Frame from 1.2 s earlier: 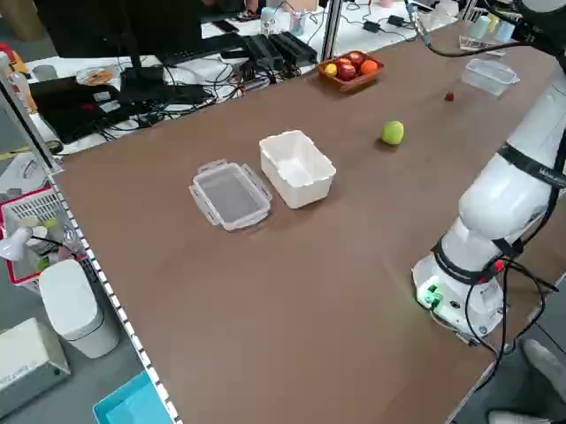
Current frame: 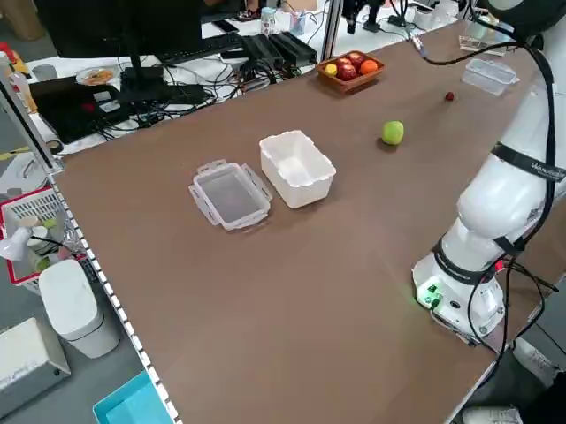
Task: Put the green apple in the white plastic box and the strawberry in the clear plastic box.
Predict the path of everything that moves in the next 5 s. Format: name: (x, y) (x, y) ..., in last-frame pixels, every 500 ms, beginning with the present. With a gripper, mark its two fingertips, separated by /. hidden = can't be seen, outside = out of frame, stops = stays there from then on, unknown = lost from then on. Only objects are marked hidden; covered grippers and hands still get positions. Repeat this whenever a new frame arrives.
green apple: (393, 132) (393, 132) (393, 132) (391, 130) (389, 125) (386, 120) (373, 105) (347, 83) (329, 107) (311, 130) (296, 151)
left gripper: (351, 33)/(363, 24) (371, 67)/(382, 57) (385, 99)/(394, 87) (390, 118)/(397, 105) (388, 122)/(394, 108) (385, 125)/(390, 110) (373, 115)/(376, 99) (347, 95)/(351, 78) (328, 119)/(332, 102) (310, 143)/(313, 125) (297, 151)/(300, 133)
right gripper: outside (452, 49)/(471, 51) (449, 68)/(468, 68) (446, 87)/(465, 87) (446, 90)/(464, 89) (446, 93)/(463, 92) (446, 98)/(461, 96) (448, 100)/(461, 98) (457, 90)/(469, 90) (466, 80)/(476, 81) (474, 71)/(483, 74)

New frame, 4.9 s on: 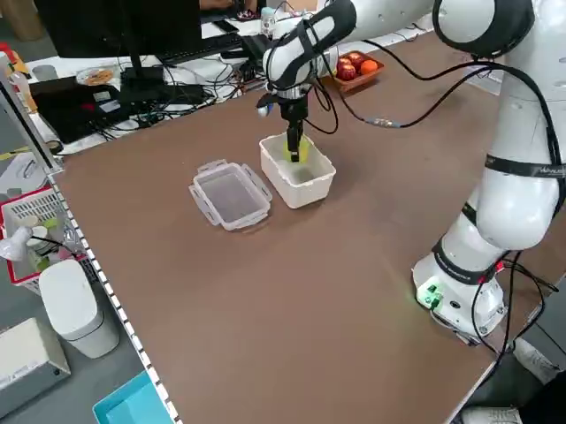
green apple: (296, 149) (296, 157) (295, 165) stops
small red strawberry: hidden hidden (486, 65) (485, 67) (479, 71) (471, 75) stops
left gripper: (294, 162)/(298, 144) (305, 108)/(308, 91) (315, 54)/(319, 38) (317, 21)/(322, 8) outside outside outside outside outside outside outside
right gripper: (473, 72)/(483, 74) (478, 69)/(486, 71) (482, 67)/(489, 69) (483, 68)/(488, 70) (485, 69)/(491, 69) (487, 69)/(494, 67) outside outside outside outside outside

